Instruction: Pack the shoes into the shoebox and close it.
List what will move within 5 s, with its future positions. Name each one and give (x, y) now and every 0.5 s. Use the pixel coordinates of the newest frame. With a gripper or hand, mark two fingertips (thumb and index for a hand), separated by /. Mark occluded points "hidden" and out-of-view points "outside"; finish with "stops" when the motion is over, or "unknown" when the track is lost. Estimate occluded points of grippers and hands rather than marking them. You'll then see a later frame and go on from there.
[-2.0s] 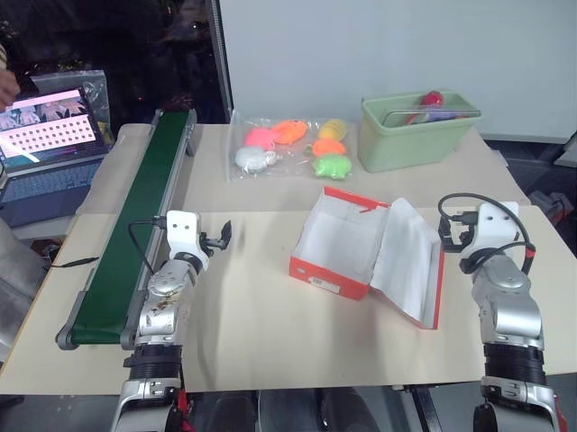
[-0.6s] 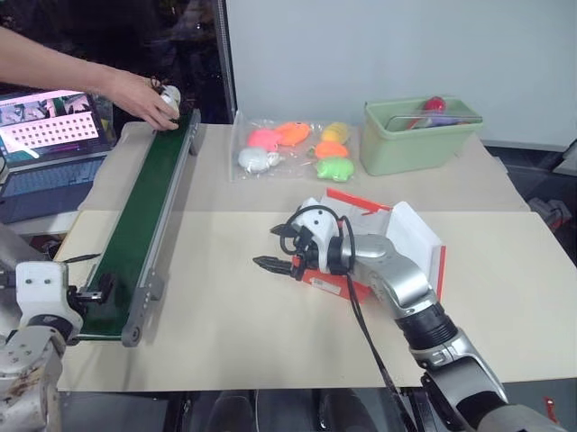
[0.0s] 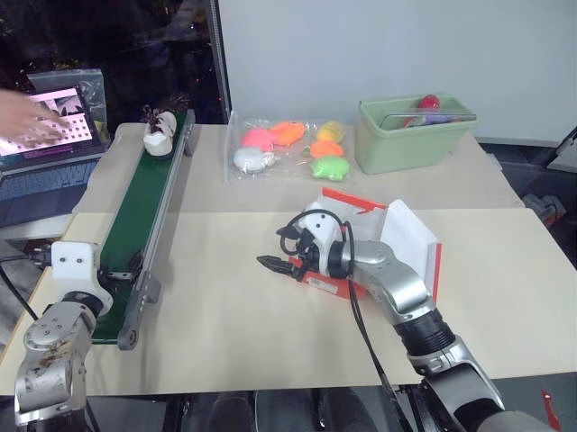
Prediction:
white shoe with brown laces: (160, 134) (149, 161) (137, 190) (128, 219) (148, 223) (206, 198) (253, 176) (248, 176) (231, 180) (247, 174) (250, 174)
left gripper: (81, 251)/(141, 250) (86, 247)/(144, 246) (84, 245)/(141, 244) (90, 242)/(141, 242) (121, 228)/(160, 232) (180, 203)/(217, 214) (227, 180)/(261, 197) (221, 179)/(255, 196) (201, 183)/(236, 200) (218, 176)/(253, 195) (223, 177)/(257, 196)
right gripper: (256, 258)/(276, 231) (257, 256)/(277, 229) (257, 255)/(276, 228) (258, 251)/(278, 226) (260, 233)/(280, 213) (256, 200)/(273, 191) (252, 171)/(268, 172) (253, 175)/(267, 175) (259, 189)/(271, 188) (258, 189)/(270, 188) (256, 186)/(267, 185)

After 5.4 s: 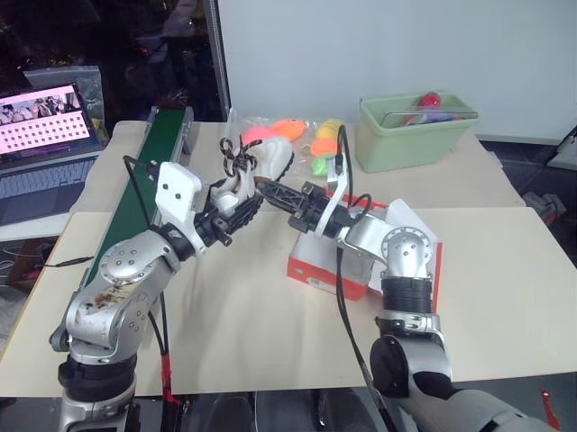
white shoe with brown laces: (253, 173) (286, 136) (342, 115) (362, 169) (371, 227) (360, 255) (358, 256) (357, 257) (357, 257) (357, 257) hidden
white shoe with brown laces: hidden hidden hidden hidden hidden hidden hidden hidden (147, 95) (163, 115) (159, 140)
red shoebox with hinged lid: (367, 254) (367, 254) (367, 254) (367, 254) (369, 254) (380, 256) stops
left gripper: (227, 177)/(261, 196) (239, 186)/(273, 211) (257, 197)/(288, 229) (277, 220)/(296, 262) (283, 223)/(302, 265) (278, 218)/(298, 259) (268, 213)/(291, 251) (153, 186)/(204, 192) (104, 200)/(163, 199) (104, 215)/(163, 214) (103, 224)/(162, 223)
right gripper: (255, 184)/(264, 182) (288, 146)/(296, 144) (342, 122)/(350, 119) (364, 170)/(371, 165) (373, 227)/(378, 221) (357, 253)/(363, 246) (350, 237)/(354, 231) (301, 197)/(325, 182) (273, 234)/(293, 210) (264, 257)/(282, 228) (273, 256)/(293, 229)
human hand: outside outside outside outside outside outside outside outside (146, 110)/(159, 105) (74, 146)/(89, 138) outside

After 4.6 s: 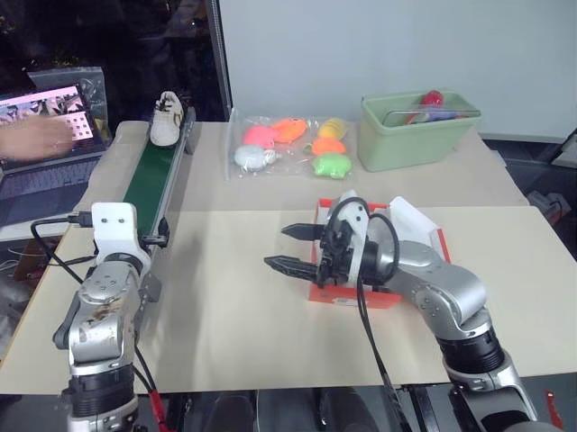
white shoe with brown laces: (167, 120) (157, 145) (147, 174) (132, 207) (165, 192) (199, 177) (277, 189) (286, 175) (286, 175) (283, 149) (377, 105)
left gripper: (105, 218)/(164, 217) (103, 225)/(161, 225) (103, 224)/(161, 224) (105, 213)/(151, 219) (137, 208)/(181, 214) (170, 203)/(211, 209) (250, 207)/(283, 220) (254, 193)/(288, 210) (254, 190)/(290, 206) (247, 189)/(286, 216) (263, 204)/(294, 232)
right gripper: (263, 260)/(280, 230) (276, 255)/(297, 229) (272, 256)/(294, 230) (272, 254)/(295, 229) (272, 237)/(295, 218) (272, 220)/(295, 208) (273, 198)/(295, 193) (271, 190)/(292, 188) (281, 187)/(292, 185) (287, 160)/(296, 158) (372, 116)/(379, 111)

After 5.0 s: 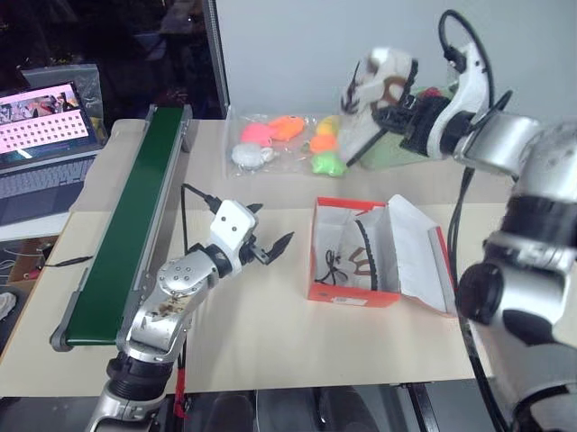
white shoe with brown laces: (357, 257) (357, 257) (357, 257) (357, 257) (376, 257) (389, 249) (390, 253) (384, 257) stops
white shoe with brown laces: (377, 105) (359, 232) (343, 240) (344, 246) (372, 245) (379, 237) (365, 252) (353, 263) (348, 264) stops
red shoebox with hinged lid: (383, 255) (383, 255) (385, 255) (387, 256) (399, 253) (403, 246) (400, 250) (392, 257) stops
left gripper: (263, 204)/(294, 232) (271, 221)/(296, 259) (269, 226)/(289, 266) (269, 224)/(291, 265) (271, 222)/(293, 262) (273, 218)/(296, 257) (271, 217)/(295, 257) (270, 214)/(294, 253) (271, 212)/(295, 251) (272, 210)/(296, 249) (281, 234)/(301, 276)
right gripper: (372, 116)/(379, 111) (362, 229)/(369, 223) (347, 238)/(352, 232) (348, 245)/(353, 239) (373, 246)/(378, 240) (382, 236)/(388, 230) (363, 255)/(369, 248) (352, 262)/(357, 255) (344, 253)/(349, 247) (335, 245)/(341, 239) (456, 240)/(462, 237)

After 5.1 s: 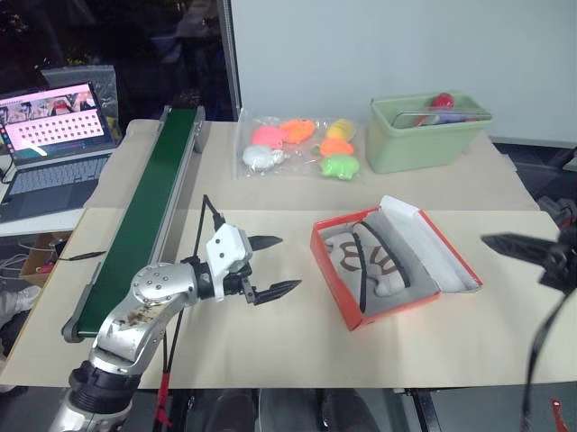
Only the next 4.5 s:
white shoe with brown laces: (381, 258) (375, 257) (368, 257) (359, 247) (344, 238) (326, 239) hidden hidden hidden hidden
white shoe with brown laces: (347, 268) (341, 267) (334, 266) (329, 258) (315, 249) (294, 247) hidden hidden hidden hidden
red shoebox with hinged lid: (390, 259) (384, 258) (376, 258) (366, 249) (346, 236) (323, 232) (320, 247) stops
left gripper: (283, 239)/(302, 281) (286, 241)/(304, 283) (286, 237)/(305, 278) (285, 236)/(305, 278) (284, 236)/(304, 277) (284, 236)/(303, 277) (282, 236)/(301, 277) (279, 235)/(297, 276) (266, 228)/(289, 264) (225, 203)/(261, 223)
right gripper: (481, 239)/(486, 237) (463, 315)/(467, 312) (432, 302)/(436, 300) (410, 274)/(416, 269) (387, 251)/(393, 245) (365, 236)/(369, 231) (341, 230)/(344, 226) (296, 209)/(300, 205) (311, 220)/(316, 216) (371, 147)/(378, 144)

